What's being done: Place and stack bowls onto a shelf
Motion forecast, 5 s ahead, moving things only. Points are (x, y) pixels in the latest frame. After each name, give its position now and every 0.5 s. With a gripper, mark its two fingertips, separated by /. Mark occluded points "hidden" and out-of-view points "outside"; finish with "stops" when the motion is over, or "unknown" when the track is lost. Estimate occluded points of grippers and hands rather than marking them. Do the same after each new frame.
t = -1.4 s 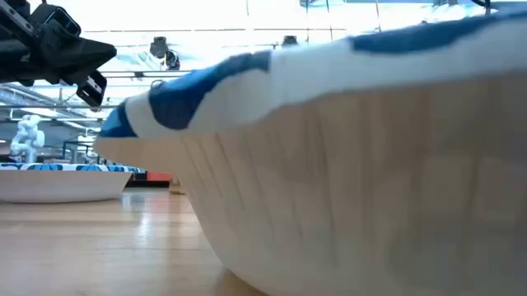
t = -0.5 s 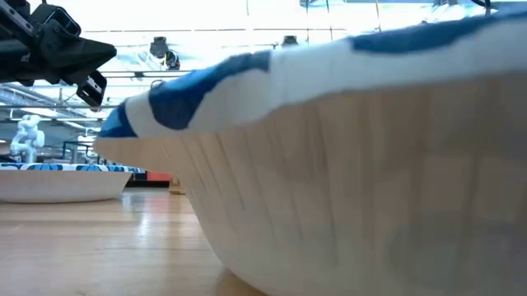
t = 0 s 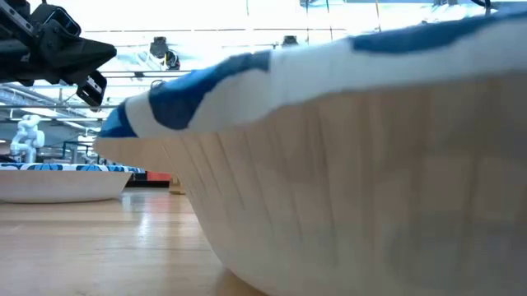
robot's left gripper: (114, 52)/(111, 50) (114, 52)/(111, 50) (114, 52)/(111, 50) (114, 52)/(111, 50) (114, 52)/(111, 49) (113, 25)/(110, 22) (113, 25)/(112, 25) (124, 26)/(124, 26) (132, 15)/(132, 14) (145, 5)/(145, 5) (144, 8)/(144, 7)
robot's right gripper: (395, 114)/(395, 129) (395, 114)/(395, 129) (394, 112)/(394, 125) (392, 98)/(392, 113) (392, 85)/(391, 101) (393, 80)/(391, 95) (395, 68)/(392, 78) (407, 52)/(406, 53) (434, 32)/(434, 33) (453, 40)/(451, 55) (457, 78)/(453, 91)

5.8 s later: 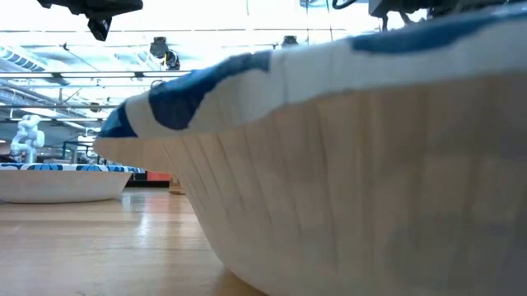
robot's right gripper: (472, 129)/(465, 136) (473, 155)/(467, 159) (463, 168)/(461, 169) (468, 189)/(468, 188) (478, 208)/(477, 206) (477, 209)/(477, 209) (475, 153)/(475, 153) (475, 82)/(475, 82) (390, 56)/(390, 56) (316, 78)/(316, 78) (307, 123)/(307, 123)

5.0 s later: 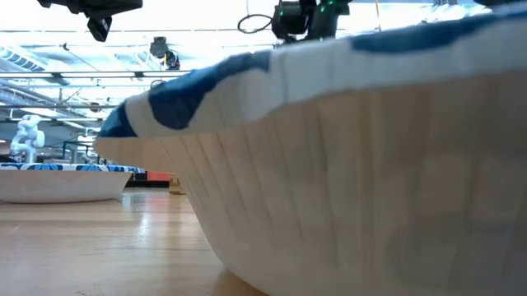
robot's right gripper: (307, 123)/(307, 123) (313, 147)/(313, 147) (328, 172)/(328, 172) (331, 184)/(331, 184) (330, 173)/(328, 172) (331, 173)/(328, 171) (328, 162)/(322, 159) (356, 96)/(349, 95) (432, 47)/(422, 60) (476, 66)/(455, 84) (415, 111)/(395, 118)

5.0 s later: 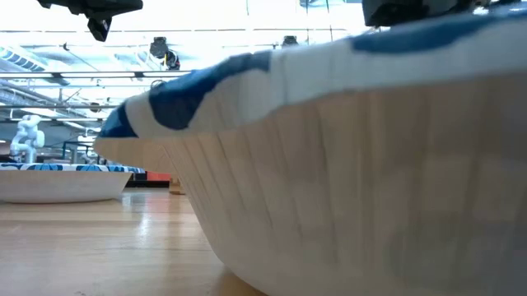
robot's right gripper: (415, 111)/(395, 118) (374, 145)/(353, 147) (366, 180)/(341, 178) (340, 180)/(320, 177) (349, 196)/(328, 193) (336, 203)/(332, 202) (329, 164)/(329, 164) (348, 154)/(348, 154) (372, 186)/(372, 186) (361, 183)/(361, 183) (359, 182)/(359, 182)

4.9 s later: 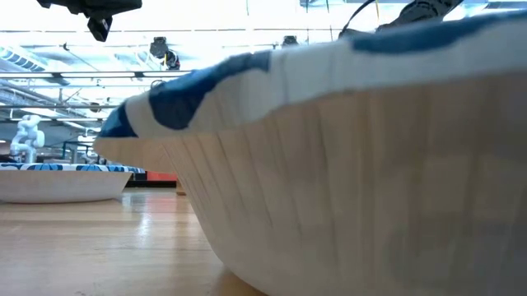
robot's left gripper: (143, 6)/(143, 6) (143, 7)/(143, 6) (143, 7)/(143, 6) (143, 6)/(143, 6) (143, 6)/(143, 5) outside (125, 6)/outside (131, 13)/(127, 4) stops
robot's right gripper: (359, 183)/(359, 183) (359, 177)/(358, 177) (363, 167)/(359, 167) (368, 133)/(364, 134) (386, 78)/(382, 83) (388, 71)/(384, 76) (436, 71)/(429, 81) outside outside outside outside

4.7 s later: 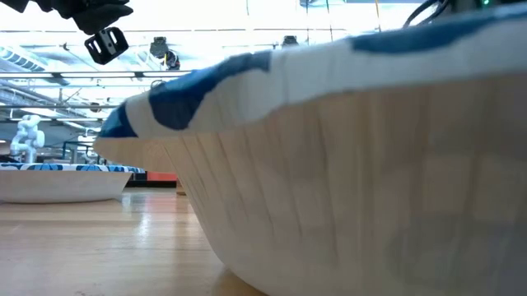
robot's right gripper: outside outside outside outside outside outside outside outside (433, 86)/(433, 86) (352, 56)/(352, 56) (323, 71)/(323, 71)

